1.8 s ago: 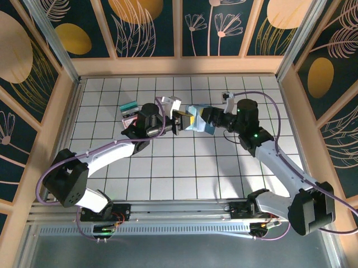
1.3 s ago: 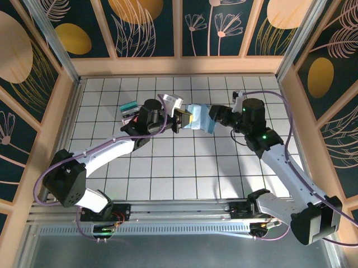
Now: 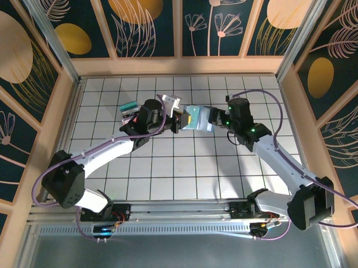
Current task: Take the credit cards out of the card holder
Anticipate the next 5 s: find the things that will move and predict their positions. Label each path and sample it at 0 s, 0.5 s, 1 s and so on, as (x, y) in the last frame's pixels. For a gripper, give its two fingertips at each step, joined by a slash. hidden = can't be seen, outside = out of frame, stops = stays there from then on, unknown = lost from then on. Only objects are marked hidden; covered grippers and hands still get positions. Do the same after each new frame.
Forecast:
blue card holder: (198, 118) (198, 118) (197, 120) (195, 130) (193, 132) (194, 136) (196, 142) (194, 145) (191, 146) stops
teal credit card: (191, 117) (191, 117) (190, 120) (188, 129) (187, 132) (187, 135) (188, 141) (187, 144) (184, 145) stops
robot's left gripper: (188, 116)/(189, 117) (188, 116)/(188, 116) (187, 121)/(187, 121) (185, 130)/(186, 130) (184, 131)/(184, 131) (184, 133)/(185, 133) (186, 139)/(186, 139) (182, 143)/(187, 143) (170, 139)/(180, 138) (173, 141)/(181, 141) (174, 145)/(179, 145)
robot's right gripper: (211, 113)/(224, 116) (215, 111)/(224, 112) (198, 115)/(204, 116) (195, 126)/(199, 127) (205, 130)/(207, 131) (218, 122)/(221, 123) (206, 129)/(210, 130) (196, 140)/(199, 141) (193, 139)/(196, 140) (187, 143)/(189, 143) (188, 144)/(190, 145)

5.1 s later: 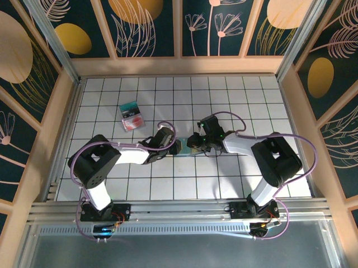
teal credit card: (183, 146) (183, 146) (183, 146) (183, 146) (184, 145) (184, 145) (187, 144) (192, 141) (199, 137) (203, 132) (200, 123)
robot's left gripper: (175, 145)/(179, 145) (176, 145)/(178, 145) (176, 144)/(179, 144) (177, 144)/(178, 144) (177, 144)/(179, 144) (176, 144)/(181, 144) (176, 145)/(181, 144) (176, 144)/(181, 144) (175, 144)/(180, 144) (171, 135)/(183, 134) (171, 117)/(184, 119)
robot's right gripper: (188, 145)/(190, 146) (188, 145)/(191, 146) (188, 146)/(191, 147) (189, 146)/(190, 147) (187, 143)/(189, 144) (188, 143)/(189, 144) (190, 142)/(191, 144) (195, 143)/(195, 143) (202, 139)/(202, 139) (207, 129)/(207, 130) (204, 124)/(204, 124)

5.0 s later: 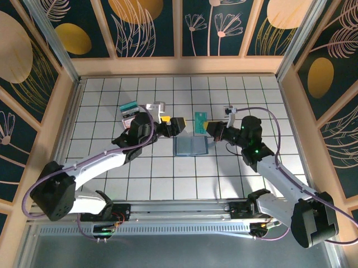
teal credit card: (200, 123) (196, 121) (192, 120) (190, 119) hidden hidden (130, 102) stops
robot's left gripper: (170, 118)/(184, 119) (179, 115)/(188, 120) (186, 118)/(190, 120) (189, 117)/(189, 117) (157, 108)/(157, 108) (134, 100)/(134, 100) (126, 100)/(126, 100) (125, 103)/(125, 103) (127, 106)/(127, 106) (128, 105)/(128, 105) (130, 107)/(130, 107)
robot's right gripper: (204, 124)/(204, 124) (199, 120)/(199, 119) (194, 120)/(194, 120) (193, 120)/(194, 119) (202, 115)/(209, 113) (209, 115)/(224, 116) (215, 113)/(232, 116) (217, 111)/(235, 115) stops

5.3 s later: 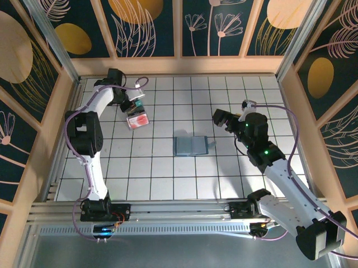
robot's left gripper: (134, 106)/(134, 106) (139, 102)/(141, 106) (138, 98)/(141, 102) (127, 83)/(139, 93) (112, 98)/(132, 102) (115, 119)/(131, 116) (117, 122)/(132, 118) (118, 122)/(134, 118) (136, 122)/(154, 124) (142, 120)/(161, 122) (160, 129)/(179, 135)
robot's right gripper: (217, 111)/(235, 115) (219, 110)/(236, 114) (219, 110)/(236, 115) (214, 122)/(227, 125) (195, 141)/(207, 141) (182, 147)/(193, 146) (179, 146)/(189, 145) (181, 148)/(189, 147) (186, 149)/(192, 148) (194, 147)/(198, 147) (197, 144)/(200, 144)

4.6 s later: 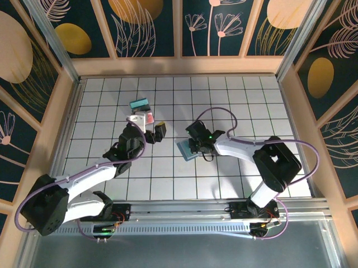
robot's left gripper: (143, 120)/(162, 123) (162, 129)/(180, 136) (172, 131)/(189, 139) (159, 129)/(178, 130) (152, 129)/(171, 127) (150, 131)/(170, 129) (149, 131)/(168, 128) (149, 131)/(169, 130) (159, 138)/(178, 141) (164, 139)/(182, 144) (170, 135)/(188, 141)
robot's right gripper: (194, 146)/(198, 146) (197, 144)/(200, 144) (199, 142)/(202, 142) (196, 144)/(201, 144) (188, 149)/(194, 148) (187, 152)/(195, 150) (188, 151)/(191, 151) (188, 150)/(188, 150) (189, 147)/(189, 147) (188, 147)/(189, 147) (196, 139)/(202, 141)

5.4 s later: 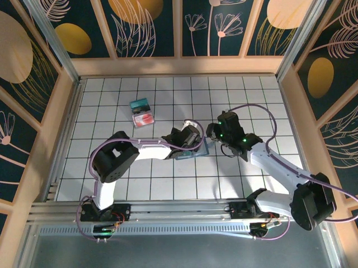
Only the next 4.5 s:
robot's left gripper: (180, 132)/(197, 139) (182, 135)/(199, 142) (176, 125)/(196, 128) (154, 138)/(173, 137) (156, 145)/(175, 145) stops
robot's right gripper: (210, 129)/(216, 131) (213, 127)/(219, 130) (214, 127)/(220, 130) (196, 135)/(200, 136) (188, 148)/(190, 148) stops

